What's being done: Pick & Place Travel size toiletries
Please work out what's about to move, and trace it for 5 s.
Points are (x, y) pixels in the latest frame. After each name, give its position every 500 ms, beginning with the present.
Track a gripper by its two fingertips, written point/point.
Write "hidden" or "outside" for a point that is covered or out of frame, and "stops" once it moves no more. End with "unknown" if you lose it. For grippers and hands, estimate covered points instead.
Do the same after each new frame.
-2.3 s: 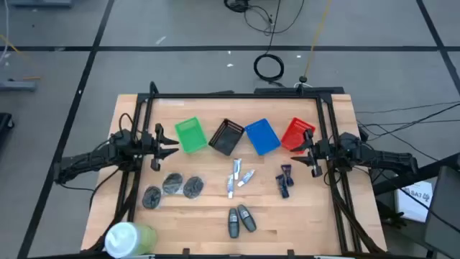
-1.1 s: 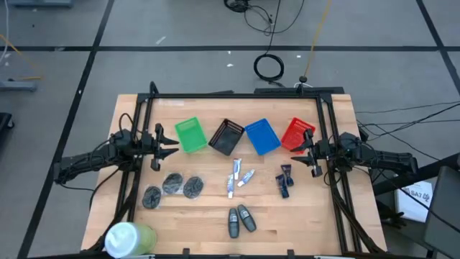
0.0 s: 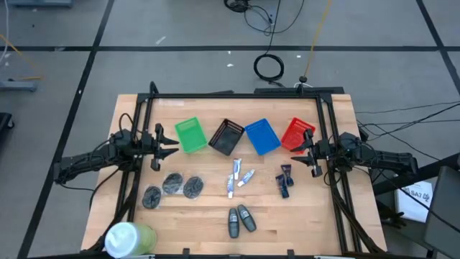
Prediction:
dark blue tube: (287, 175) (287, 175) (287, 175) (287, 175) (287, 175) (287, 175) hidden hidden hidden hidden (287, 152)
robot's right gripper: (289, 160)/(287, 155) (289, 160)/(287, 155) (291, 159)/(289, 154) (292, 158)/(289, 154) (307, 152)/(303, 147) (284, 170)/(280, 159) (283, 179)/(289, 172) (287, 178)/(294, 172) (288, 178)/(294, 173) (289, 176)/(289, 175) (282, 153)/(283, 152)

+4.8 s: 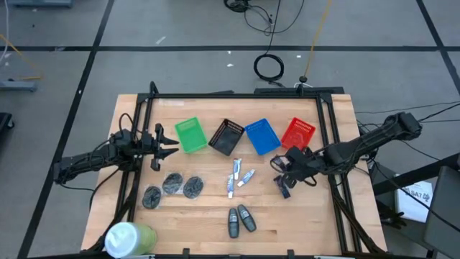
dark blue tube: (281, 165) (296, 134) (291, 131) (286, 129) (279, 132) (274, 144) (287, 130) (296, 125) (297, 131) hidden hidden
robot's right gripper: (282, 167)/(283, 166) (298, 135)/(299, 135) (300, 131)/(301, 130) (292, 126)/(293, 126) (277, 138)/(277, 137) (275, 150)/(275, 149) (286, 126)/(287, 125) (297, 132)/(297, 131) (299, 135)/(300, 134) (294, 135)/(299, 132) (275, 146)/(276, 141)

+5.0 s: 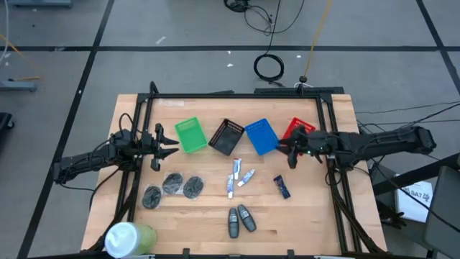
dark blue tube: (282, 186) (282, 186) hidden hidden hidden hidden hidden hidden hidden (276, 173) (283, 142)
robot's right gripper: (275, 147)/(276, 142) (273, 169)/(274, 166) (279, 187)/(279, 187) (288, 191)/(294, 184) (281, 201)/(288, 195) (277, 191)/(286, 187) (284, 191)/(291, 185) (289, 191)/(293, 184) (285, 190)/(286, 187) (274, 175)/(274, 174) (281, 143)/(282, 142)

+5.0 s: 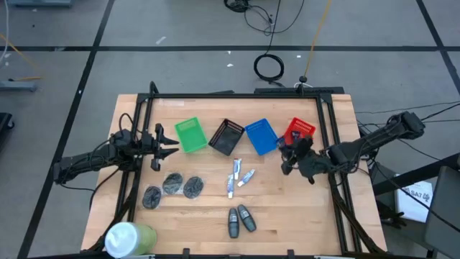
dark blue tube: (282, 145) (295, 130) (299, 128) hidden hidden (300, 131) stops
robot's right gripper: (279, 146)/(280, 145) (296, 133)/(298, 132) (296, 133)/(298, 133) (295, 130)/(299, 128) (276, 132)/(277, 126) (285, 172)/(280, 165) (297, 187)/(291, 181) (295, 184)/(290, 177) (307, 180)/(302, 174) (306, 177)/(302, 172) (306, 175)/(303, 170)

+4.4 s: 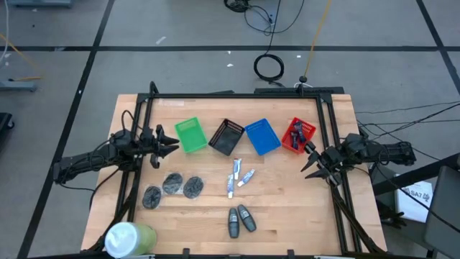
wrapped dark round pad: (172, 183) (172, 183) (172, 183) (172, 183) (172, 183) (181, 179) (186, 180) stops
robot's left gripper: (180, 141)/(180, 146) (179, 146)/(179, 147) (162, 173)/(162, 173) (153, 203)/(153, 203) (153, 202)/(153, 202) (166, 191)/(167, 191) (171, 184)/(171, 184) (168, 184)/(177, 188) stops

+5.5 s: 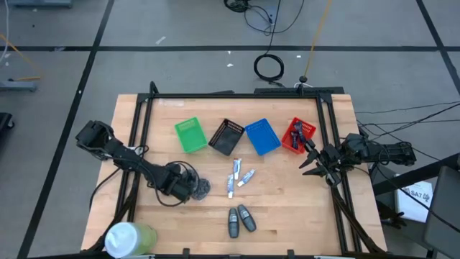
robot's left gripper: (169, 187)/(180, 190) (173, 189)/(175, 190) (173, 188)/(173, 189) (174, 186)/(174, 186) (186, 143)/(186, 143) (195, 129)/(195, 129) (194, 134)/(194, 134) (192, 135)/(197, 137) (201, 137)/(208, 144) (191, 180)/(197, 185) (190, 183)/(194, 187)

